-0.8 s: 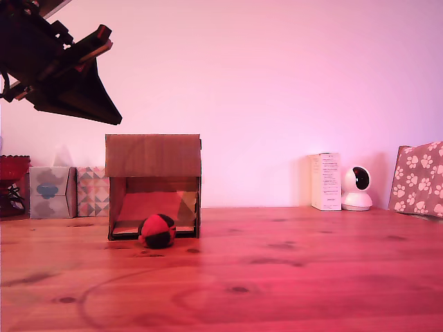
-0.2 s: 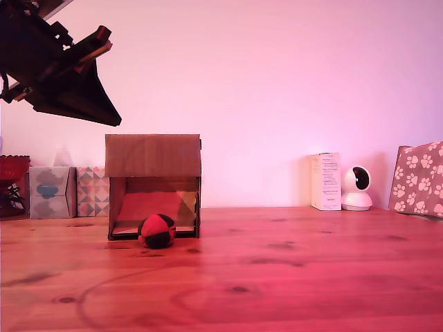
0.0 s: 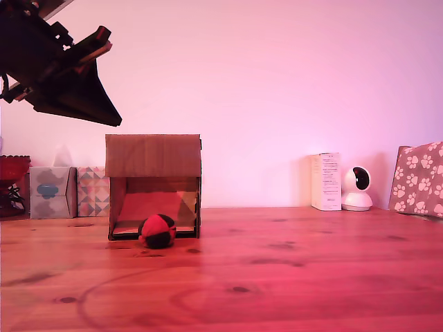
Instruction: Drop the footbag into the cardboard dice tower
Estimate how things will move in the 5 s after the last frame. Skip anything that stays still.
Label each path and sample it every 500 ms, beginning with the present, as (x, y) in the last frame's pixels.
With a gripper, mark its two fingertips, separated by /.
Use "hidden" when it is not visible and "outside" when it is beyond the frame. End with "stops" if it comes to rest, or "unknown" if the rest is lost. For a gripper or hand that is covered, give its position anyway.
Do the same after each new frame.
red and black footbag: (157, 231) (157, 231) (157, 231) (157, 231) (157, 231) (157, 231) (157, 232) (157, 216) (152, 151) (140, 82) (144, 81)
black robot gripper: (117, 126)/(121, 123) (115, 156)/(119, 153) (125, 186)/(130, 182) (137, 208)/(154, 206) (138, 219)/(175, 220) (143, 223)/(176, 224) (149, 229)/(172, 226) (153, 215)/(171, 210) (149, 150)/(165, 145) (137, 81)/(150, 77) (141, 80)/(153, 77)

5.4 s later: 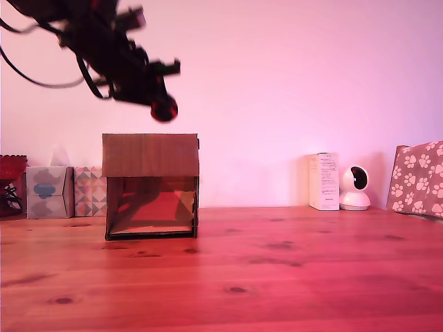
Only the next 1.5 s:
red and black footbag: (164, 109) (159, 201) (149, 230) (149, 231)
black robot gripper: (159, 107)/(171, 104) (147, 122)/(174, 121) (149, 97)/(160, 95) (132, 87)/(136, 84)

